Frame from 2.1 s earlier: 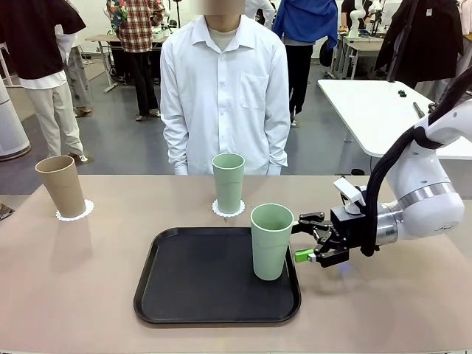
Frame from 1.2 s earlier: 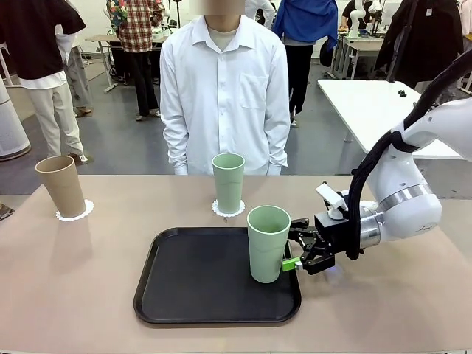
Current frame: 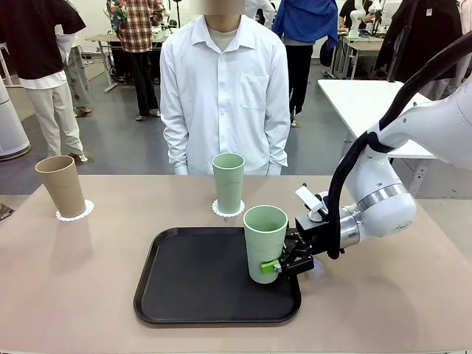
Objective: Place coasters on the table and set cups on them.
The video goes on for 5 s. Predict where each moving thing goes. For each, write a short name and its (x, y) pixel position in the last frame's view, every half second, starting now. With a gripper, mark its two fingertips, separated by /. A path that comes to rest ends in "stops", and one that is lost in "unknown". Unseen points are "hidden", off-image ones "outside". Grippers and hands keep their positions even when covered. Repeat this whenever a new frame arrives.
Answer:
light green plastic cup: (265, 243) (276, 186) (286, 159) (322, 133) (396, 104) (405, 106) (405, 115) (404, 136) (403, 156) (397, 174) (389, 181)
robot's right gripper: (251, 251)/(256, 263) (265, 193)/(269, 208) (270, 173)/(274, 188) (310, 139)/(313, 150) (385, 112)/(385, 120) (389, 115)/(390, 123) (386, 115)/(389, 124) (386, 138)/(392, 149) (384, 159)/(391, 172) (380, 178)/(386, 192) (373, 185)/(378, 198)

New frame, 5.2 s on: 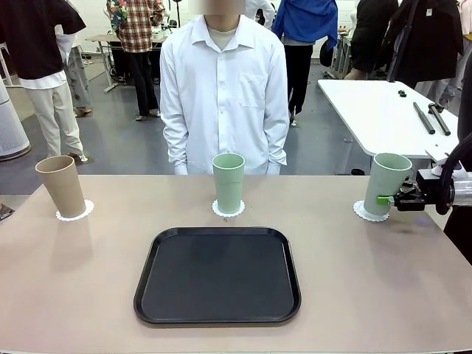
robot's right gripper: (371, 186)/(376, 200) (369, 188)/(375, 202) (369, 188)/(375, 202) (370, 188)/(375, 202) (369, 189)/(374, 202) (369, 190)/(375, 205) (369, 189)/(376, 205) (372, 190)/(380, 207) stops

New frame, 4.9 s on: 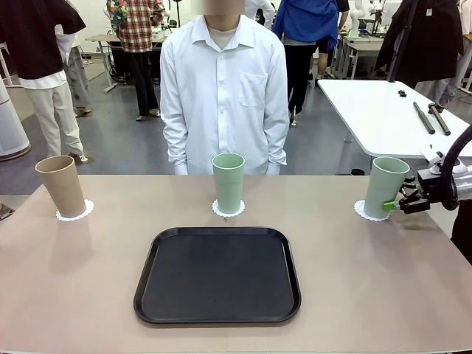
robot's right gripper: (377, 191)/(383, 206) (381, 194)/(386, 209) (393, 192)/(398, 207) (408, 191)/(413, 205) (418, 152)/(412, 168) (446, 127)/(424, 146) (450, 130)/(426, 144) (450, 127)/(426, 142) (451, 127)/(427, 143) (452, 129)/(428, 144) outside/(451, 174)

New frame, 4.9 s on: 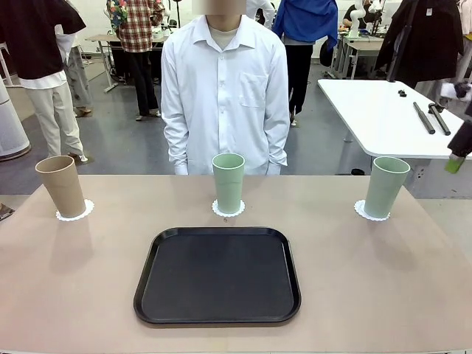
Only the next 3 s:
robot's right gripper: outside/(449, 169) (457, 175)/(449, 154) (470, 195)/outside (465, 203)/outside (457, 212)/(471, 182) (451, 226)/(463, 197) (448, 223)/(459, 195)

